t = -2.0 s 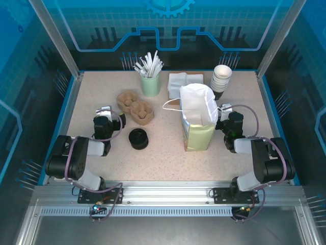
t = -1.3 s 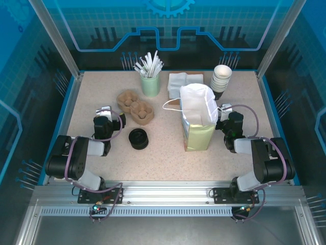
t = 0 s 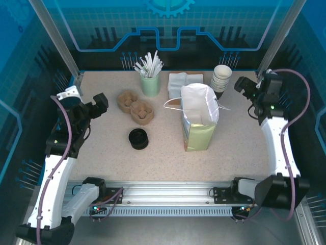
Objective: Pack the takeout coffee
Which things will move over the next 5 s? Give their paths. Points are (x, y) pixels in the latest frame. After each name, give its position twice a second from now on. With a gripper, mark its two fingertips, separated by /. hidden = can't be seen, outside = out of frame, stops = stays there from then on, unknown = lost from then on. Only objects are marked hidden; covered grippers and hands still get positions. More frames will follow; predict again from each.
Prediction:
green paper cup: (222, 76) (222, 76) (222, 76) (222, 74) (222, 69) (226, 60) (231, 55) (217, 79) (194, 108) (169, 138) (160, 146)
robot's left gripper: (81, 104)/(101, 96) (94, 106)/(113, 100) (97, 107)/(115, 101) (97, 107)/(115, 101) (97, 107)/(115, 102) (98, 104)/(116, 99) (107, 110)/(124, 108) (124, 120)/(139, 124) (133, 129)/(148, 133) (118, 134)/(137, 133) (118, 138)/(136, 135)
robot's right gripper: (241, 82)/(258, 92) (228, 68)/(240, 75) (225, 71)/(234, 75) (228, 72)/(230, 74) (229, 72)/(230, 72) (237, 57)/(237, 57) (245, 53)/(245, 53) (236, 73)/(236, 73) (198, 117)/(199, 117) (173, 139)/(173, 139) (169, 140)/(169, 140)

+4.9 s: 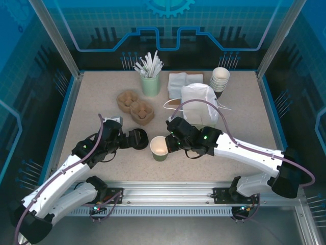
green paper cup: (159, 148) (163, 139) (163, 134) (161, 137) (160, 141) stops
paper bag with handles: (199, 117) (201, 117) (202, 117) (201, 117) (201, 117) (201, 117) (201, 117) (201, 117) (199, 115) (203, 110) (204, 108)
robot's right gripper: (168, 141)/(169, 141) (172, 133)/(172, 132) (171, 126)/(171, 126) (168, 129)/(168, 129) (169, 134)/(169, 134) (167, 136)/(171, 135) (166, 128)/(173, 127) (179, 134)/(186, 133) (183, 135)/(188, 134) (186, 128)/(192, 127) (186, 122)/(193, 121)

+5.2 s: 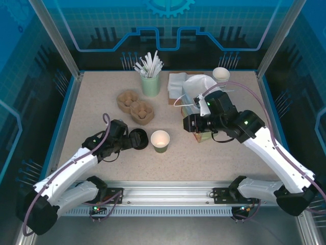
black cup lid: (138, 137) (138, 137) (138, 137) (138, 137) (139, 135) (138, 130) (140, 126) (152, 127) (159, 129) (161, 131) (164, 133)
robot's left gripper: (119, 143)/(136, 139) (123, 141)/(136, 137) (128, 135)/(137, 133) (128, 136)/(136, 134) (130, 136)/(133, 136) (129, 132)/(131, 132) (126, 125)/(128, 125) (141, 125)/(143, 125) (151, 128)/(153, 128) stops
robot's right gripper: (184, 124)/(191, 123) (174, 139)/(179, 139) (173, 140)/(177, 140) (173, 141)/(178, 141) (173, 141)/(178, 141) (172, 139)/(177, 139) (163, 133)/(171, 133) (162, 130)/(172, 130) (167, 129)/(175, 129) (169, 133)/(172, 133) (170, 134)/(171, 134)

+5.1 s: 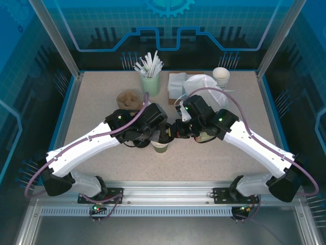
black cup lid: (164, 133) (169, 138) (173, 143) (175, 148) (176, 151) (176, 152) (176, 154) (176, 155) (174, 148) (172, 140) (164, 130)
robot's left gripper: (153, 130)/(156, 130) (152, 122)/(165, 127) (156, 132)/(164, 148) (161, 135)/(162, 151) (165, 140)/(164, 156) (168, 147)/(167, 156) (168, 152)/(167, 159) (167, 154)/(167, 157) (169, 151)/(169, 153) (164, 140)/(164, 143) (156, 132)/(157, 133)
robot's right gripper: (171, 134)/(171, 134) (176, 136)/(176, 136) (181, 144)/(181, 144) (182, 150)/(183, 150) (182, 152)/(183, 152) (183, 154)/(183, 154) (182, 156)/(183, 157) (182, 157)/(183, 158) (183, 146)/(188, 149) (190, 137)/(195, 141) (196, 135)/(201, 137)

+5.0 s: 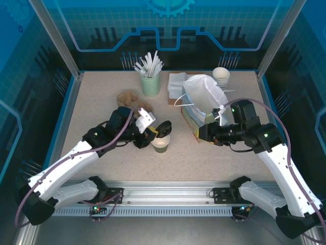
black cup lid: (164, 130) (159, 130) (157, 133) (157, 135) stops
robot's left gripper: (156, 132)/(157, 133) (151, 131)/(152, 132) (149, 135)/(150, 135) (150, 136)/(151, 136) (150, 138)/(153, 137) (150, 139)/(154, 138) (149, 141)/(153, 141) (149, 141)/(154, 141) (149, 142)/(155, 143) (150, 142)/(157, 144) (150, 144)/(157, 145)
robot's right gripper: (196, 135)/(201, 137) (183, 147)/(188, 147) (172, 144)/(178, 145) (167, 141)/(173, 142) (166, 140)/(174, 141) (165, 140)/(175, 141) (163, 140)/(173, 142) (163, 139)/(173, 141) stops

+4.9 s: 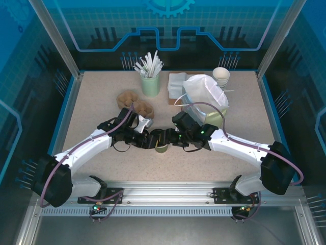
robot's left gripper: (150, 144)/(157, 145) (150, 144)/(157, 146) (150, 144)/(157, 146) (150, 143)/(157, 145) (149, 142)/(157, 144) (151, 144)/(158, 147) (149, 145)/(157, 149) (149, 145)/(157, 150) (145, 141)/(154, 145) (145, 133)/(158, 135) (146, 135)/(159, 135)
robot's right gripper: (162, 138)/(172, 140) (162, 137)/(172, 139) (164, 138)/(171, 139) (164, 137)/(172, 138) (164, 137)/(172, 138) (165, 136)/(173, 136) (164, 135)/(173, 136) (164, 135)/(173, 136) (165, 134)/(174, 135) (169, 133)/(178, 134) (170, 134)/(179, 135)

